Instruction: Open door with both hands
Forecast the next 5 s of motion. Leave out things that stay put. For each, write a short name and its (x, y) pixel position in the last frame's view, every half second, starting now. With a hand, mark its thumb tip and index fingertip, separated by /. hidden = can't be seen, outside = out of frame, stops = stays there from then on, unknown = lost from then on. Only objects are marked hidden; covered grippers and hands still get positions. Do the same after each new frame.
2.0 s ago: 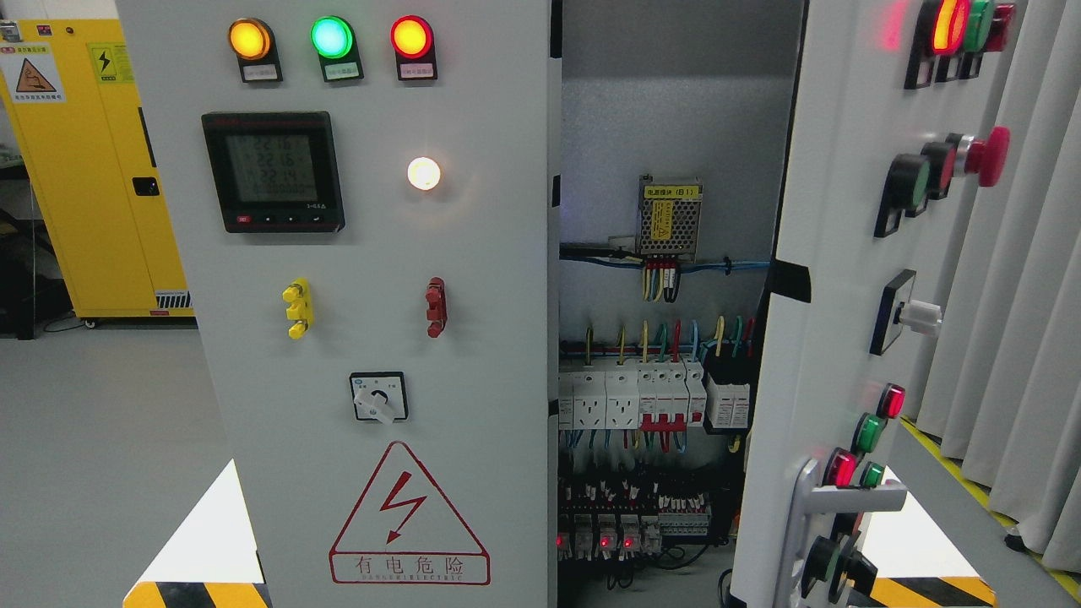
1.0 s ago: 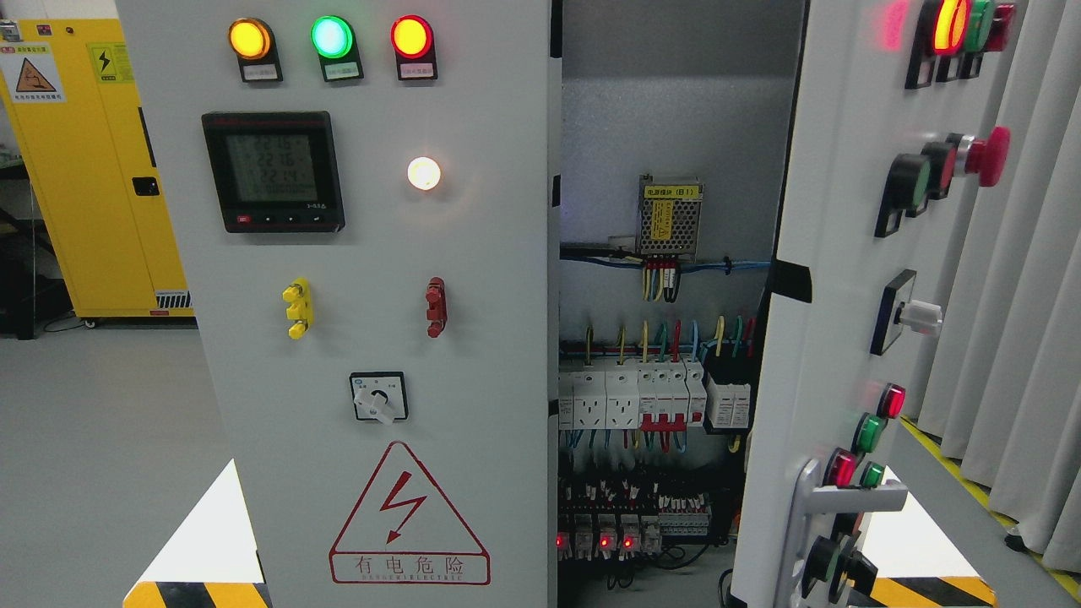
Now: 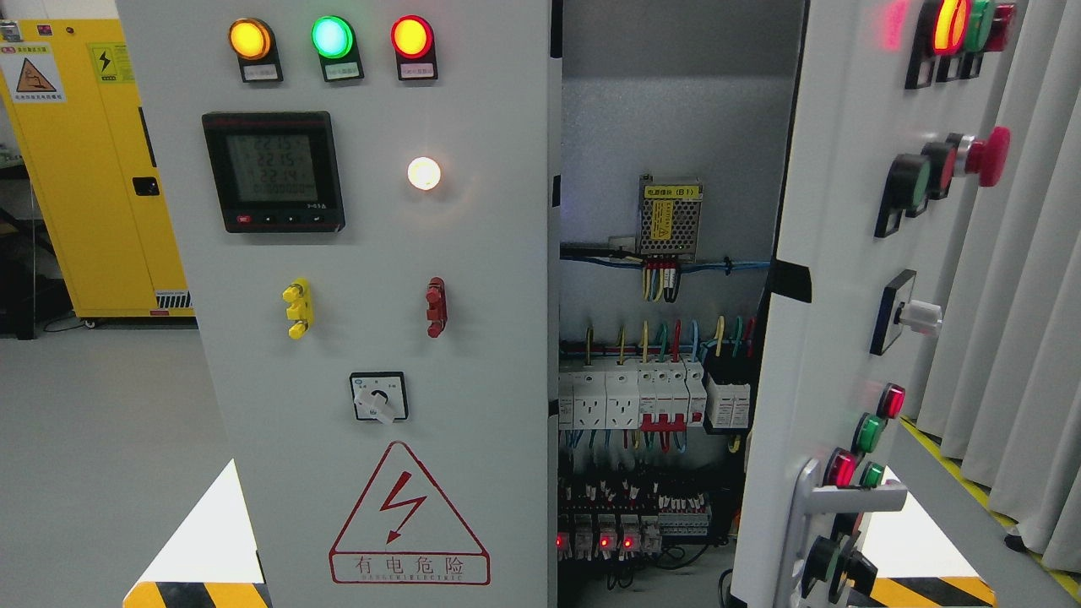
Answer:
grey cabinet door with push buttons and handle: (858, 287) (858, 287) (858, 287) (858, 287) (858, 287) (858, 287) (865, 287) (907, 292) (959, 299) (984, 321) (991, 326)
left robot hand: outside outside outside outside outside (664, 317)/(755, 314) (725, 287)/(796, 292) (787, 291)/(874, 296) (849, 304)/(962, 307) (945, 334)/(1033, 334) (1029, 353)/(1079, 349)

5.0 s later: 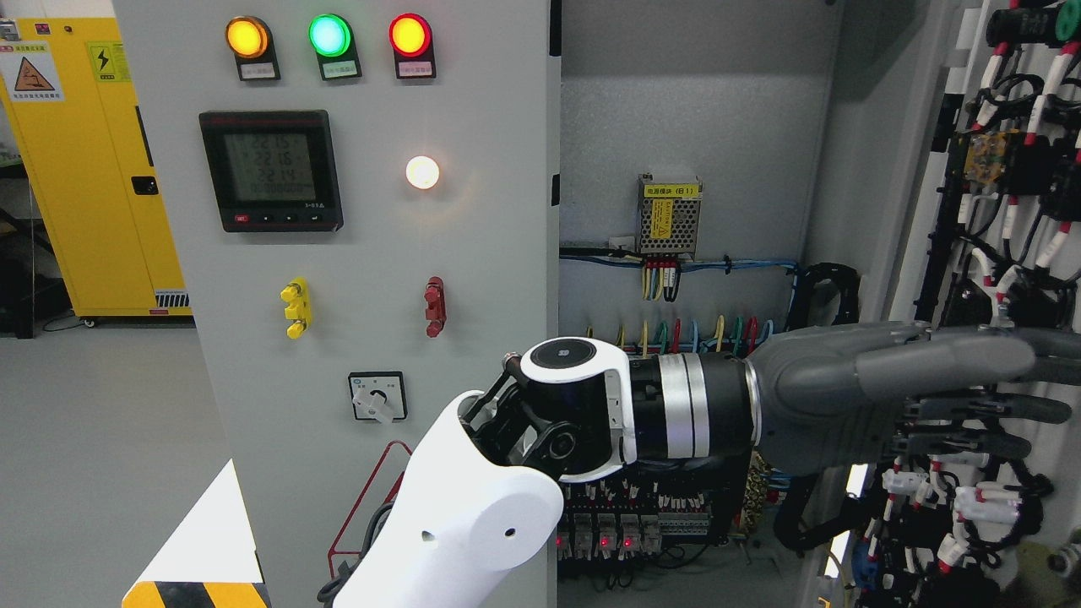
left robot hand: (1030, 353)/(1079, 350) (1066, 378)/(1079, 365) (1079, 400)/(1079, 382) (951, 433)/(970, 408) (821, 465)/(858, 434) outside outside outside outside outside outside

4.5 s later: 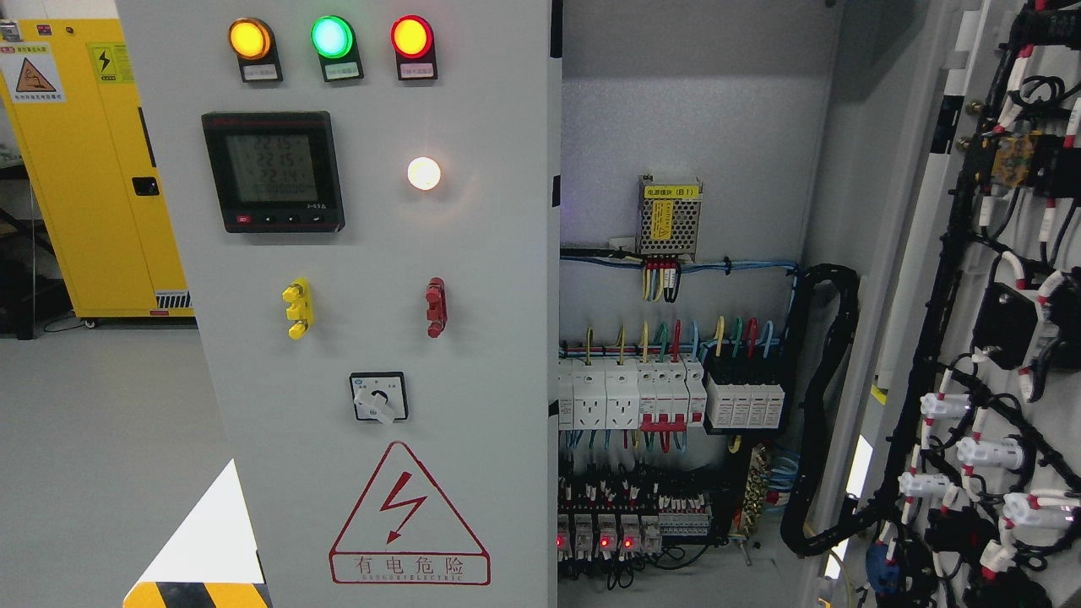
right robot hand: outside outside outside outside (618, 490)/(650, 410) (596, 428)/(633, 352) (580, 384)/(615, 319) (578, 363)/(605, 306) (578, 347)/(593, 292) (569, 351)/(566, 292) (584, 333)/(571, 284)

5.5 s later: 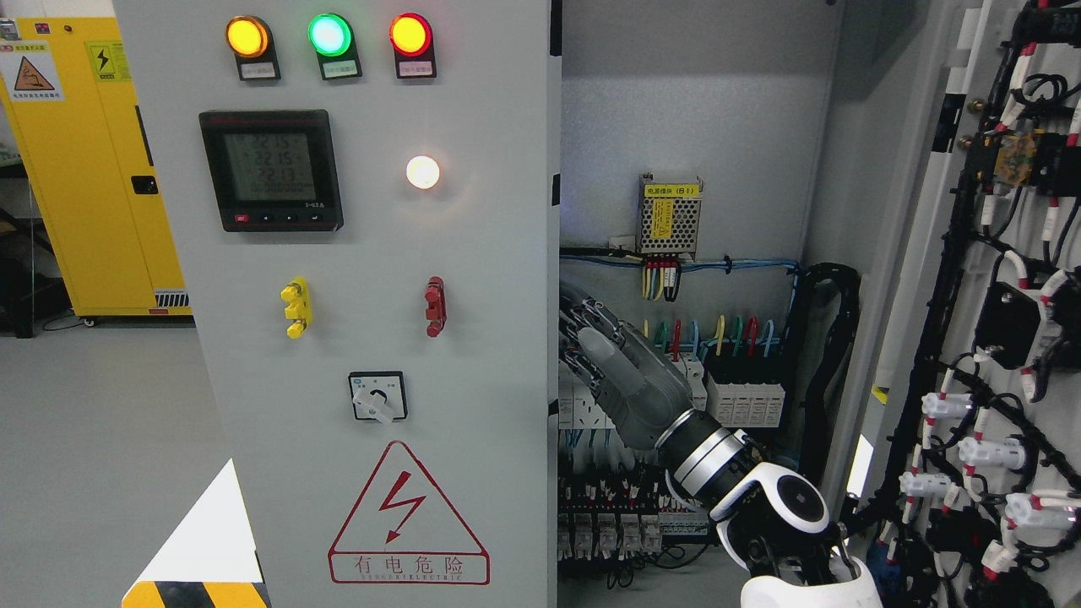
grey cabinet door with meter and warning sign: (372, 284) (372, 284) (372, 284) (371, 284) (370, 284) (368, 284) (333, 284) (256, 295) (174, 318) (92, 341) (95, 341)
right robot hand: (583, 334)/(552, 282) (586, 326)/(542, 282) (598, 320)/(546, 277) (597, 323)/(540, 282) (595, 323)/(536, 282) (593, 323)/(533, 282) (593, 334)/(528, 285) (552, 387)/(486, 332) (465, 476)/(405, 417) (378, 566)/(324, 502) (292, 606)/(254, 547)

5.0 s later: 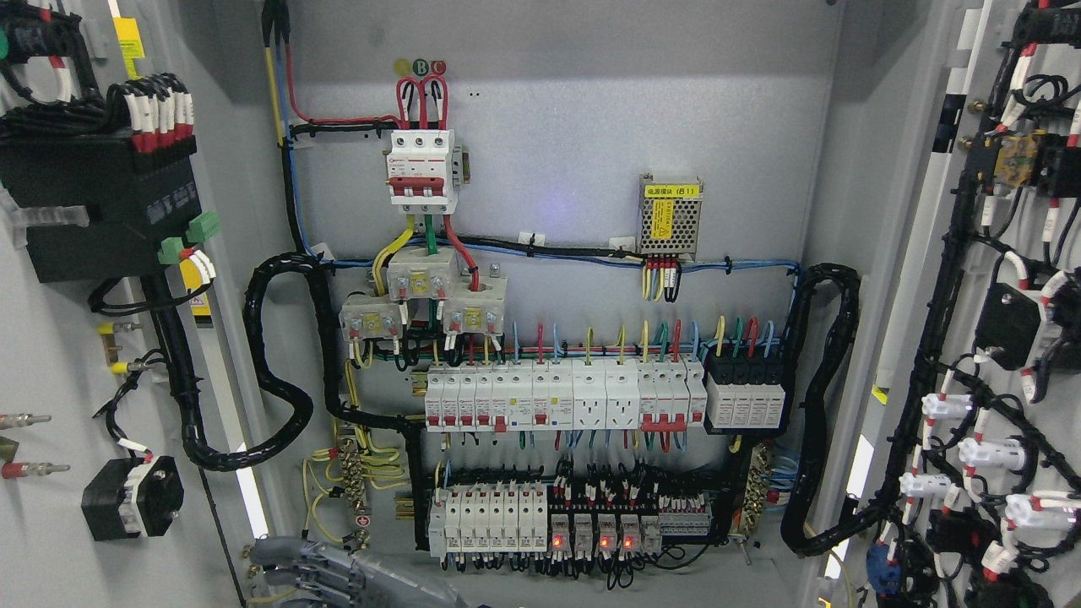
right robot hand: (290, 606)/(253, 547) (220, 606)/(179, 572) (189, 606)/(145, 564) outside outside outside outside outside outside outside outside

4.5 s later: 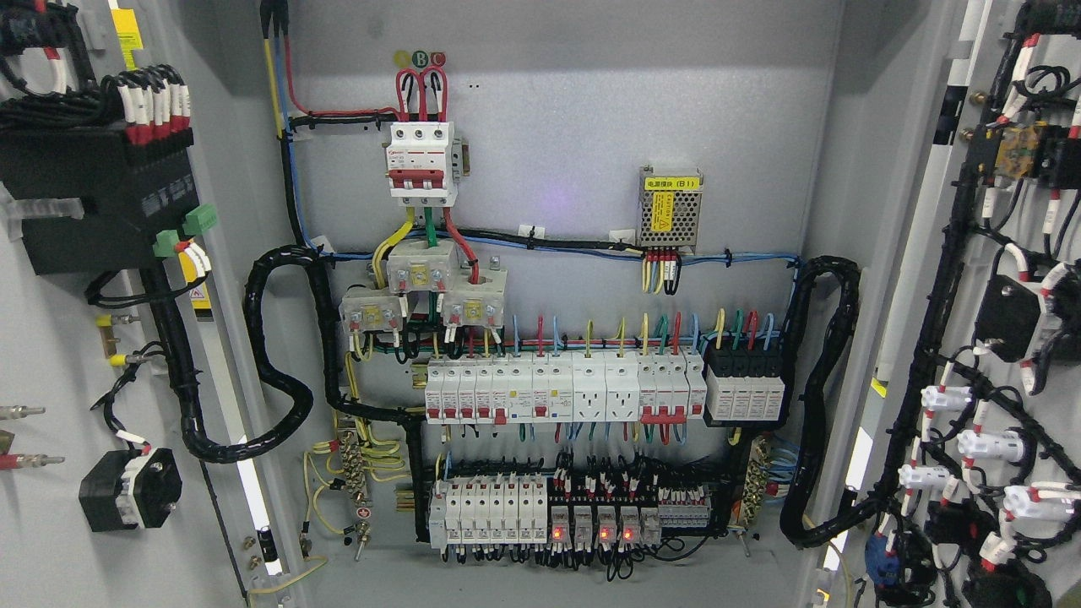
grey cabinet door with meter and warning sign: (93, 341) (93, 341) (93, 341) (90, 343) (84, 346) (79, 350) (77, 352) stops

